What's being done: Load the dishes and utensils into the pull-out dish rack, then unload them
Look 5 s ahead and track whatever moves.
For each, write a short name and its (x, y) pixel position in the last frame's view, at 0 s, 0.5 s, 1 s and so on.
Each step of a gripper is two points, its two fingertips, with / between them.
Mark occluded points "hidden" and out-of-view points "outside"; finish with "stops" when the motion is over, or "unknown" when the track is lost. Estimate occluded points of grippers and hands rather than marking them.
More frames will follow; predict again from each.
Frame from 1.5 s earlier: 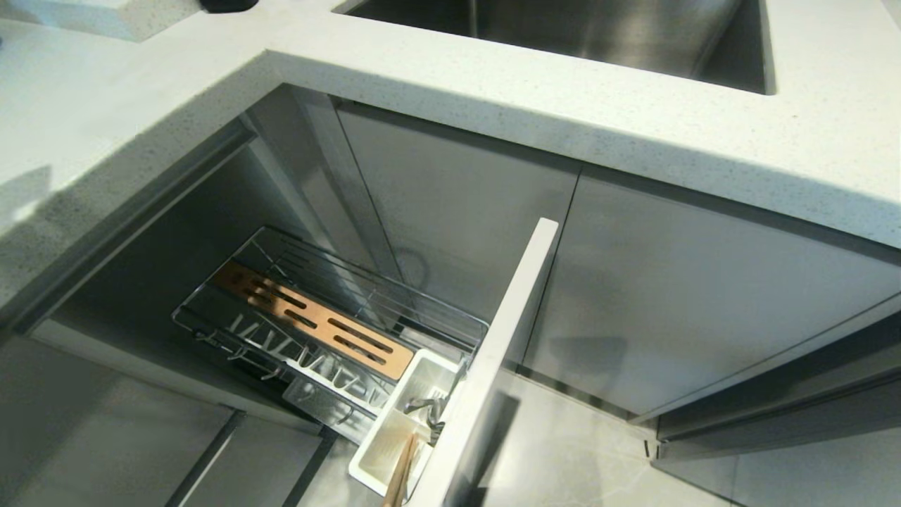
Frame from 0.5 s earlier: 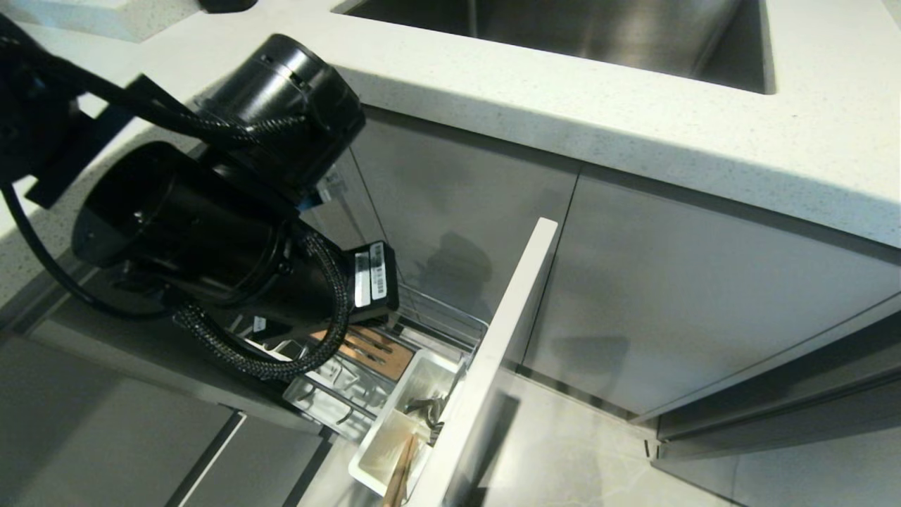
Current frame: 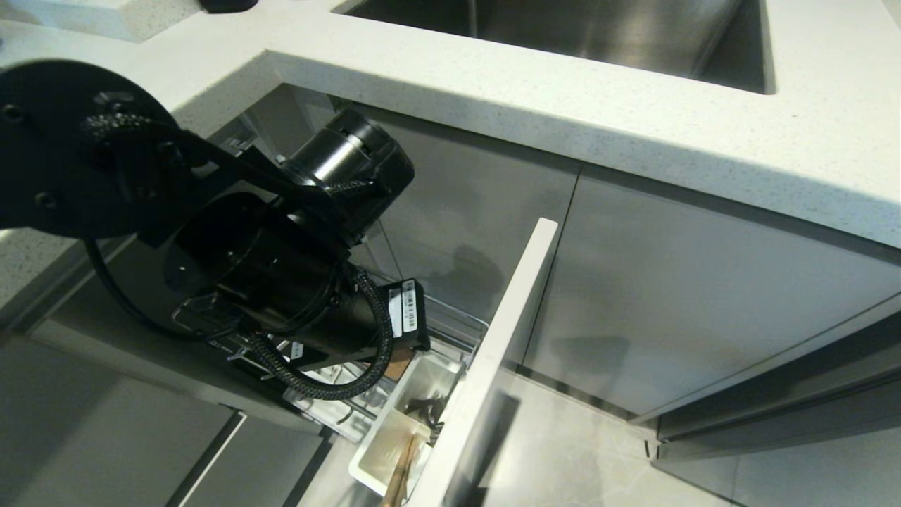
metal spoon: (428, 410) hidden hidden hidden hidden (438, 413) (440, 414) (446, 397) (445, 382) (422, 340) (376, 264)
robot's left gripper: (385, 355)/(428, 347) (393, 376)/(464, 359) (411, 392)/(490, 373) (417, 394)/(496, 374) (419, 391)/(493, 370) (457, 378)/(459, 377) (455, 380)/(457, 379) (445, 370)/(447, 369) (432, 351)/(434, 350) (415, 326)/(417, 326) (369, 285)/(371, 284)

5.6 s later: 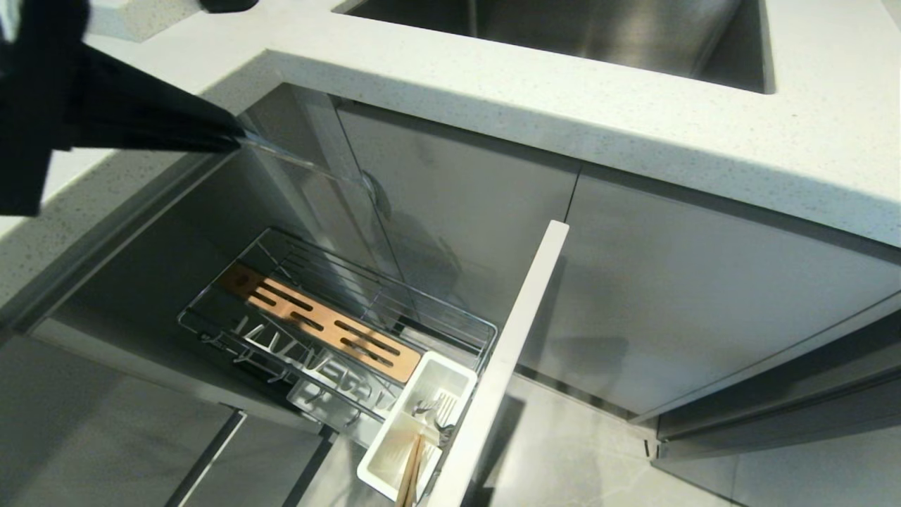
robot's left gripper: (233, 128)/(235, 125) outside outside stops

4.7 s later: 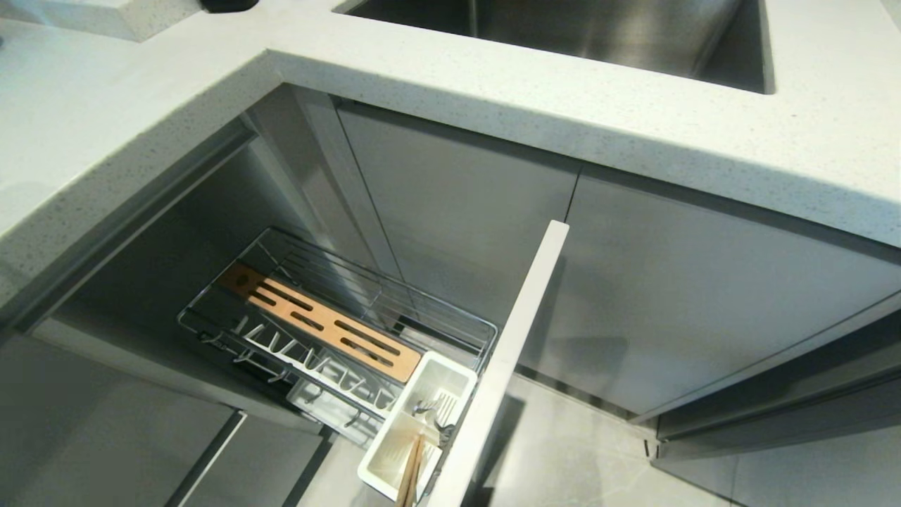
robot's left gripper: outside outside outside outside outside outside outside outside (272, 46)/(274, 44) (427, 182)/(429, 181) (483, 249)/(485, 248)

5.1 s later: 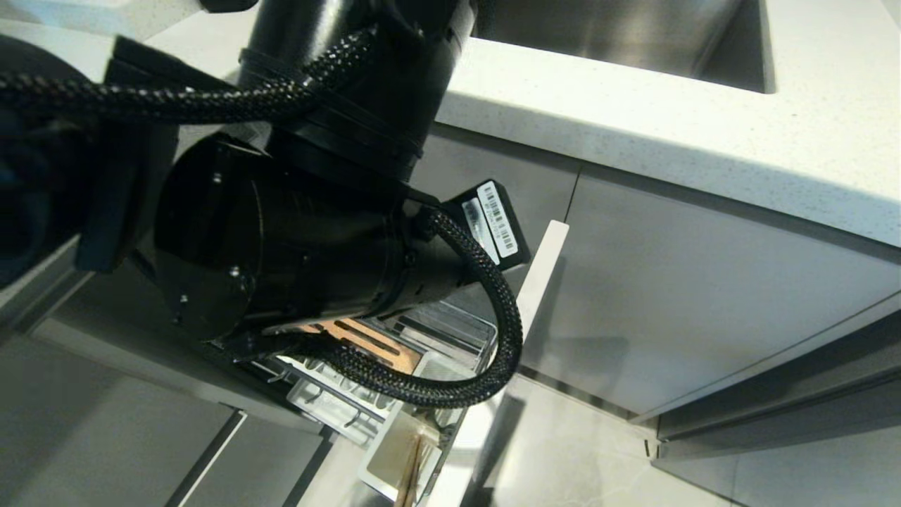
pull-out dish rack drawer: (400, 377) (400, 377) (400, 377) (398, 377) (397, 376) (361, 363) (324, 349) (294, 335) (266, 320) (243, 307) (223, 294)
robot's left gripper: (492, 255)/(494, 255) (493, 233)/(495, 232) (533, 259)/(534, 257) (551, 362)/(553, 362) (535, 375)/(537, 375) (493, 346)/(495, 345) (431, 306)/(433, 306) (382, 277)/(384, 277) (324, 253)/(326, 252) (249, 232)/(250, 232) (199, 219)/(201, 219)

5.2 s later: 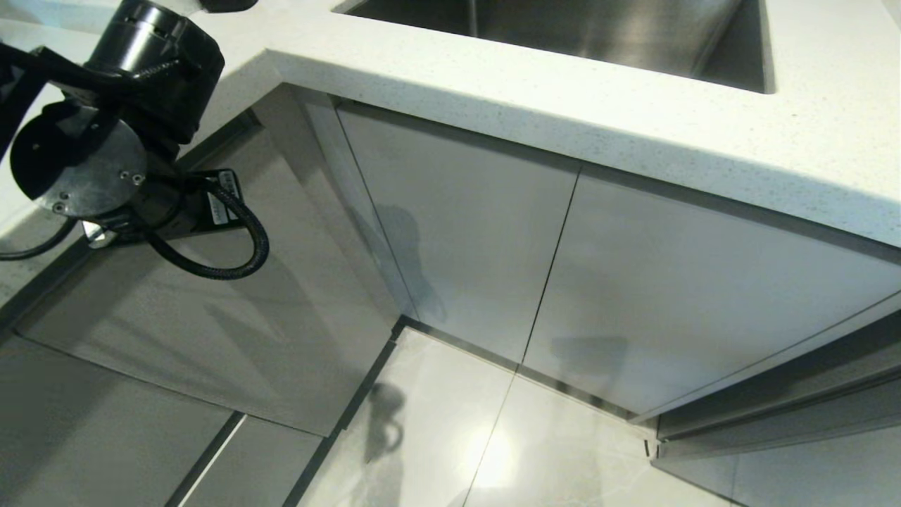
metal spoon: hidden hidden hidden (3, 85) (3, 85) (3, 85) (3, 85) (10, 91) (50, 112) (111, 142) (157, 170)
pull-out dish rack drawer: (215, 289) (211, 286) (211, 286) (211, 286) (211, 286) (211, 286) (211, 286) (216, 288) (237, 299) (267, 318) (288, 337)
robot's left gripper: (195, 219)/(197, 218) (224, 231)/(226, 231) (208, 199)/(210, 199) outside outside outside outside stops

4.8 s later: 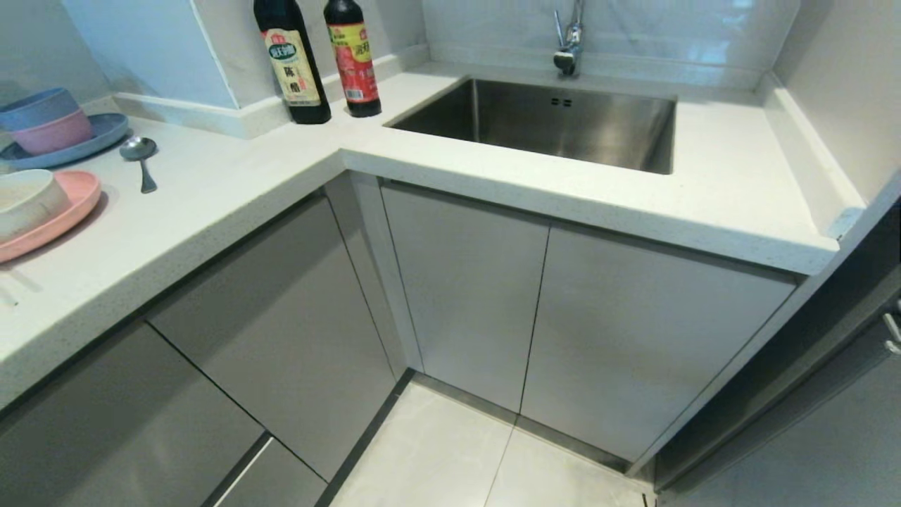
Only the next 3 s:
metal spoon: (142, 159) (180, 187) (203, 207) (224, 227) (245, 246) stops
pull-out dish rack drawer: (282, 330) (299, 348) (310, 366) (320, 384) (331, 401) stops

